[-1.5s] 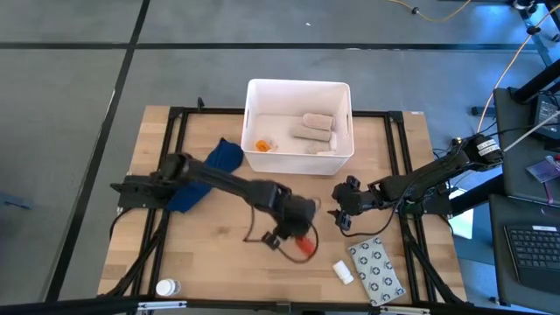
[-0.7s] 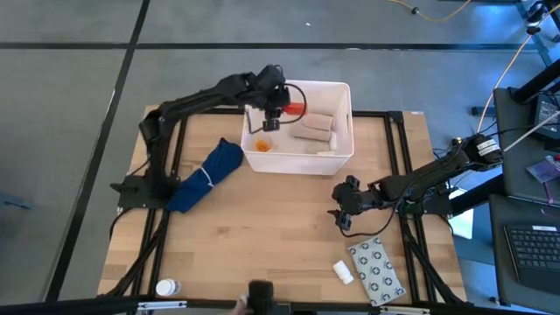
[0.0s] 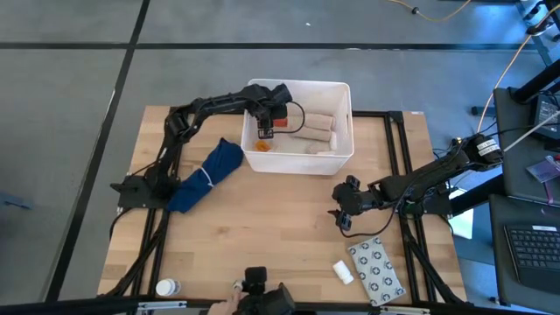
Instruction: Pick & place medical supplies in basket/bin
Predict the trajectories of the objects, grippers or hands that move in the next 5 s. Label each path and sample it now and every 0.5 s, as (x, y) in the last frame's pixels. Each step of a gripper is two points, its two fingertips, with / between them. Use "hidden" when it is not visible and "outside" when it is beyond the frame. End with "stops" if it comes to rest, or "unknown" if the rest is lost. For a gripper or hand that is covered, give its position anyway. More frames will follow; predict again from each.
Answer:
robot's left gripper: (267, 117)/(267, 123) (265, 112)/(266, 122) (284, 118)/(284, 128) (295, 180)/(290, 191) (274, 166)/(271, 175) (271, 170)/(268, 180) (268, 185)/(265, 195) (267, 187)/(264, 197) (268, 188)/(265, 198) (271, 183)/(270, 192) (272, 184)/(270, 194)
robot's right gripper: (328, 212)/(332, 196) (326, 224)/(328, 209) (327, 218)/(332, 204) (335, 222)/(342, 209) (332, 236)/(339, 223) (340, 260)/(348, 248) (333, 279)/(340, 265) (330, 284)/(340, 267) (336, 275)/(346, 260) (339, 273)/(346, 262) (329, 251)/(334, 241)

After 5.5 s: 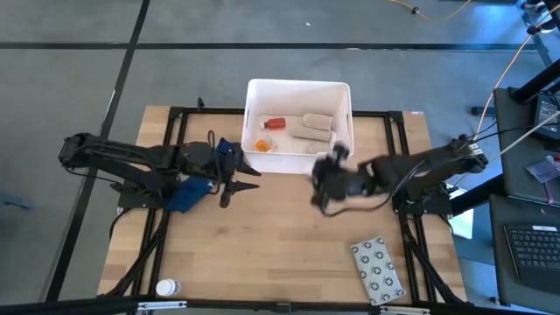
small white pill bottle: hidden (283, 108) hidden hidden hidden (282, 136) stops
flat patterned packet: (377, 271) (377, 271) (377, 271) (377, 271) (377, 271) (377, 271) (377, 271) (377, 271) (376, 272) (371, 272) (347, 252)
robot's left gripper: (261, 176)/(260, 186) (257, 175)/(255, 185) (257, 175)/(255, 185) (256, 176)/(255, 185) (255, 173)/(255, 183) (255, 167)/(256, 177) (276, 192)/(275, 201) (297, 228)/(293, 237) (313, 240)/(308, 249) stops
robot's right gripper: (306, 176)/(311, 165) (277, 115)/(281, 104) (272, 136)/(273, 126) (272, 140)/(273, 130) (275, 138)/(277, 124) (293, 135)/(298, 120) (328, 193)/(335, 178) (360, 234)/(373, 225) (374, 258)/(390, 251) (368, 269)/(382, 261) (339, 244)/(353, 238)

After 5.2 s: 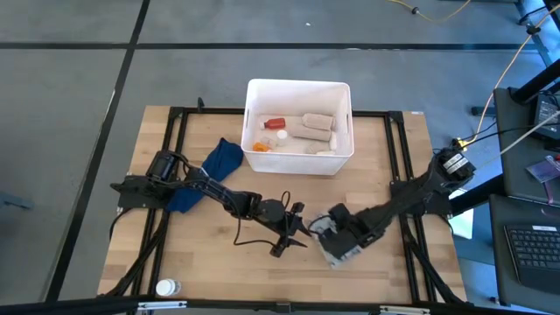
flat patterned packet: (333, 238) (324, 230) (321, 233) (317, 235) (317, 236) (318, 237) (318, 238) (311, 242) (296, 236) (291, 159) (288, 111)
robot's left gripper: (311, 238)/(307, 247) (307, 228)/(304, 237) (305, 224)/(303, 233) (301, 228)/(299, 236) (301, 228)/(300, 235) (304, 228)/(303, 234) (306, 229)/(304, 235) (300, 230)/(297, 236) (288, 205)/(285, 212) (264, 194)/(262, 201) (263, 193)/(261, 201)
robot's right gripper: (327, 233)/(340, 226) (319, 225)/(330, 215) (327, 224)/(337, 215) (321, 232)/(329, 225) (314, 228)/(320, 222) (312, 229)/(319, 225) (314, 230)/(318, 227) (312, 231)/(314, 228) (299, 229)/(299, 224) (297, 158)/(300, 148) (293, 109)/(296, 101)

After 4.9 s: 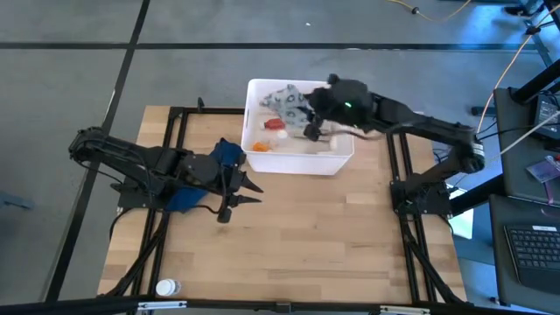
flat patterned packet: (290, 107) (284, 129) (282, 144) (283, 147) stops
robot's left gripper: (263, 193)/(262, 201) (259, 194)/(258, 202) (259, 190)/(258, 198) (258, 173)/(258, 181) (256, 164)/(257, 172) (256, 162)/(256, 170) (255, 162)/(255, 169) (248, 152)/(249, 159) (250, 180)/(250, 188) (261, 212)/(258, 227) (228, 246)/(231, 259)
robot's right gripper: (297, 108)/(301, 99) (281, 129)/(282, 121) (285, 143)/(284, 136) (284, 146)/(284, 139) (281, 147)/(281, 141) (281, 154)/(280, 145) (281, 160)/(278, 150) (285, 148)/(285, 138) (308, 165)/(308, 153) (332, 197)/(333, 184) (331, 219)/(328, 205)

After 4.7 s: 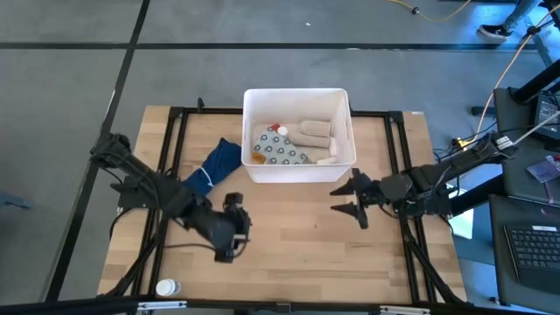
robot's left gripper: (252, 225)/(250, 239) (205, 260)/(213, 270) (173, 280)/(183, 288) (175, 279)/(186, 287) (176, 280)/(190, 293) (171, 285)/(187, 295) (160, 286)/(178, 294) (153, 286)/(171, 293) (155, 281)/(173, 288) stops
robot's right gripper: (331, 207)/(330, 194) (330, 222)/(328, 209) stops

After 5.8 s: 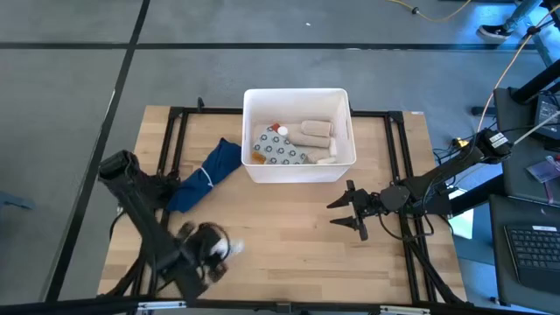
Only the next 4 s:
wide white medicine bottle: (227, 248) (260, 232) (293, 217) (319, 214) (338, 218) (340, 216) hidden hidden (341, 218)
robot's left gripper: (212, 244)/(220, 253) (266, 157)/(273, 168) (279, 119)/(282, 124) (285, 131)/(286, 136) (302, 170)/(298, 183) (312, 201)/(307, 213) (293, 200)/(289, 212) (254, 200)/(253, 211) (241, 207)/(240, 218)
robot's right gripper: (329, 222)/(327, 208) (327, 212)/(326, 198) (326, 209)/(327, 195) (325, 202)/(326, 189) (328, 211)/(330, 199) (335, 214)/(342, 204) (332, 212)/(340, 203) (329, 219)/(335, 210) (326, 220)/(332, 210)

